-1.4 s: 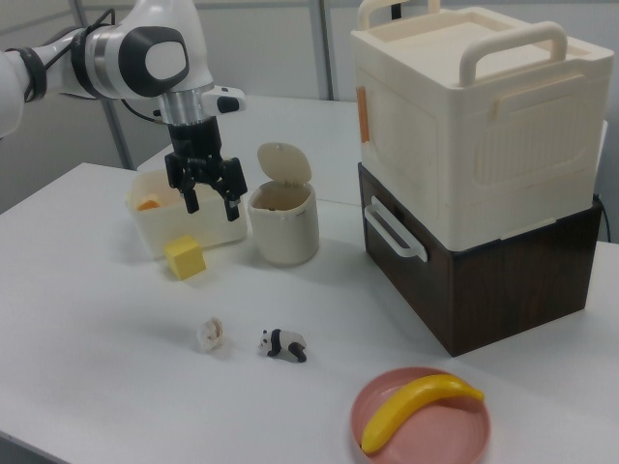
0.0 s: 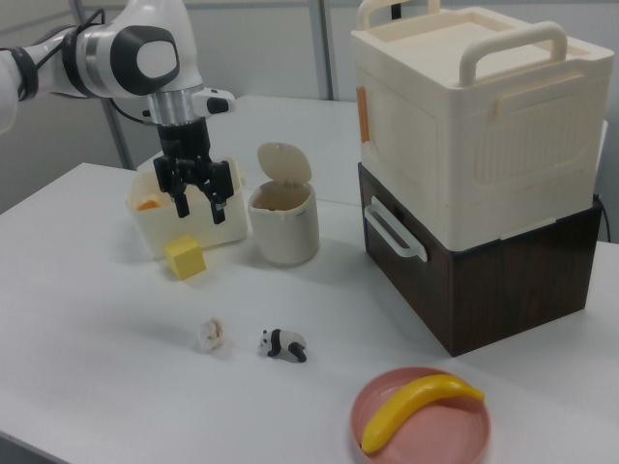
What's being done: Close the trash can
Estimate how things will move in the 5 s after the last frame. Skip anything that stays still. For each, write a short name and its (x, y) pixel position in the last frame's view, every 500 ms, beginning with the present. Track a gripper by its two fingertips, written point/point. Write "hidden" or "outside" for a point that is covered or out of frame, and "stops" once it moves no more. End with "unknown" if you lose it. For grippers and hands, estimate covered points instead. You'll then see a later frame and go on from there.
white trash can lid: (284, 164) (284, 164) (284, 164) (284, 164) (284, 164) (284, 167) (282, 184) (281, 193) stops
gripper: (221, 222)/(188, 217) (228, 219)/(220, 217) (250, 176)/(246, 175) (265, 114)/(262, 113) (268, 121)/(264, 120) (269, 142)/(266, 141) (254, 188)/(252, 187) (253, 207)/(251, 207) (255, 203)/(254, 202) (268, 181)/(266, 181) (282, 201)/(280, 201)

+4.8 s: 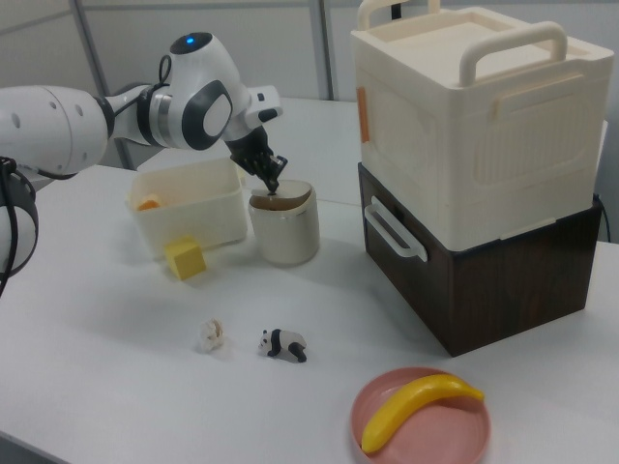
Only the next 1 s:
gripper: (276, 190)/(275, 189) (283, 202)/(281, 202) (272, 198)/(262, 196)

